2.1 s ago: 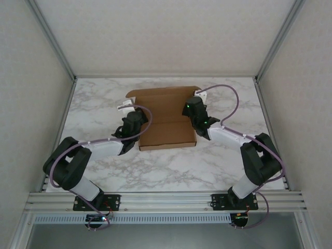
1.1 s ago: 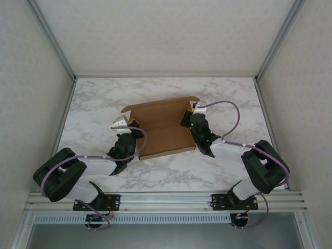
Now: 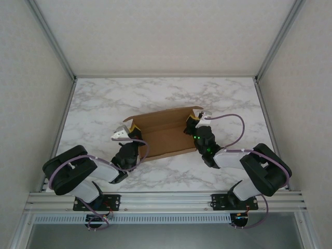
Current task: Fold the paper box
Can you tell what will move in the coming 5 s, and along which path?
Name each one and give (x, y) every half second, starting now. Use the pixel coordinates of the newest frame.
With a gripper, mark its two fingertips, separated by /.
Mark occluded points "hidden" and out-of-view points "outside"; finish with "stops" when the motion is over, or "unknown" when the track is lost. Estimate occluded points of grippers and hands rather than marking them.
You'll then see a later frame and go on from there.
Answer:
robot's right gripper: (191, 116)/(191, 117) (191, 118)/(192, 118) (192, 127)/(199, 129) (200, 123)/(208, 124) (193, 121)/(200, 120) (196, 118)/(202, 117) (192, 119)/(200, 117) (190, 113)/(191, 112) (189, 113)/(189, 113) (190, 120)/(190, 120) (188, 116)/(188, 116)

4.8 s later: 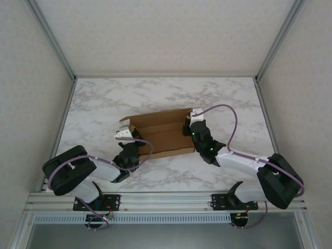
brown cardboard box: (162, 134) (160, 132) (158, 131) (157, 131) (158, 133) (159, 135) (161, 139) (163, 143) (165, 141) (167, 136) (165, 133)
robot's left gripper: (133, 127)/(133, 126) (131, 124)/(131, 124) (128, 122)/(128, 122) (129, 122)/(129, 121) (130, 121)/(131, 121) (132, 127)/(132, 127) (132, 130)/(133, 130) (133, 135)/(134, 135) (139, 140)/(139, 139) (141, 142)/(141, 142) (143, 141)/(143, 141)
robot's right gripper: (188, 117)/(188, 117) (187, 116)/(187, 116) (183, 114)/(184, 114) (185, 113)/(185, 113) (186, 114)/(186, 114) (188, 119)/(188, 119) (188, 123)/(189, 123) (190, 132)/(191, 132) (192, 142)/(194, 142) (196, 136)/(203, 135) (180, 106)/(185, 105)

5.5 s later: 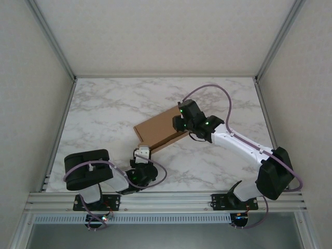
brown cardboard box: (163, 129) (164, 131) (165, 132) (166, 133) (166, 132) (166, 133) (165, 137) (165, 140) (165, 139) (165, 138) (168, 136)
robot's left gripper: (140, 147)/(146, 148) (147, 152)/(160, 156) (153, 153)/(163, 161) (142, 140)/(149, 140) (146, 144)/(153, 142) (141, 140)/(148, 138) (138, 130)/(146, 127) (131, 143)/(141, 139) (133, 144)/(141, 141) (135, 143)/(141, 140) (137, 140)/(141, 138)
robot's right gripper: (176, 121)/(180, 121) (177, 126)/(181, 126) (176, 128)/(181, 128) (176, 132)/(180, 132) (174, 130)/(178, 130) (171, 133)/(175, 133) (161, 145)/(168, 145) (182, 130)/(193, 130) (185, 134)/(194, 134) (186, 133)/(192, 133) (187, 134)/(194, 136)

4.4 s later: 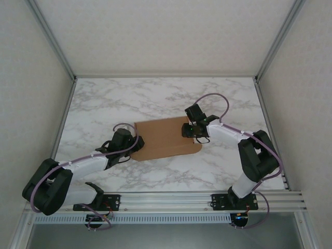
brown cardboard box: (164, 139) (167, 136) (170, 134) (169, 132) (168, 131) stops
robot's left gripper: (135, 144)/(141, 141) (136, 141)/(141, 139) (142, 133)/(146, 132) (140, 132)/(142, 131) (140, 132)/(141, 131) (140, 131)/(141, 131) (129, 129)/(135, 126) (153, 122)/(161, 127) (158, 128)/(165, 139) (161, 131)/(167, 142) (161, 132)/(167, 142)
robot's right gripper: (186, 133)/(192, 133) (187, 134)/(193, 135) (196, 129)/(206, 134) (195, 121)/(204, 128) (192, 123)/(200, 131) (187, 122)/(192, 129) (188, 124)/(192, 129) stops

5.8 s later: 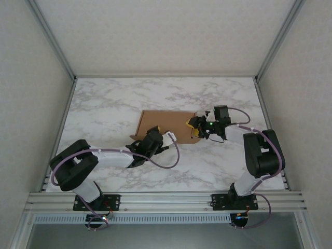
brown cardboard box: (167, 127) (166, 126) (163, 127) (161, 127) (161, 129) (161, 131) (162, 133) stops
robot's left gripper: (159, 129)/(165, 140) (160, 128)/(165, 140) (157, 125)/(163, 136) (157, 121)/(161, 131) (155, 123)/(159, 133) (158, 119)/(161, 129) (160, 131)/(161, 143) (162, 131)/(162, 142) (163, 124)/(164, 140) (163, 118)/(165, 138) (159, 111)/(163, 132)
robot's right gripper: (187, 125)/(190, 130) (187, 124)/(190, 131) (185, 126)/(187, 133) (184, 121)/(187, 131) (196, 120)/(201, 131) (206, 109)/(215, 117) (184, 107)/(187, 108) (168, 132)/(171, 134) (165, 133)/(169, 134) (164, 129)/(170, 131) (167, 122)/(174, 123)

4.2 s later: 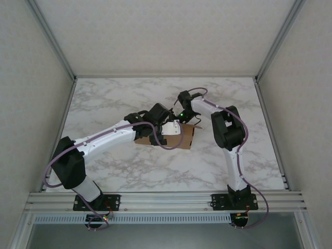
robot's left gripper: (163, 121)/(164, 139) (162, 115)/(165, 135) (154, 106)/(162, 127) (126, 92)/(148, 97) (135, 96)/(154, 94) (142, 111)/(158, 106) (143, 117)/(158, 110) (141, 109)/(156, 102) (146, 112)/(159, 105) stops
robot's right gripper: (165, 132)/(170, 134) (165, 127)/(171, 129) (170, 117)/(177, 118) (179, 110)/(182, 109) (179, 118)/(181, 117) (177, 124)/(179, 123) (175, 124)/(178, 123) (172, 123)/(175, 122) (171, 125)/(175, 123) (177, 115)/(185, 112) (188, 129)/(194, 133)

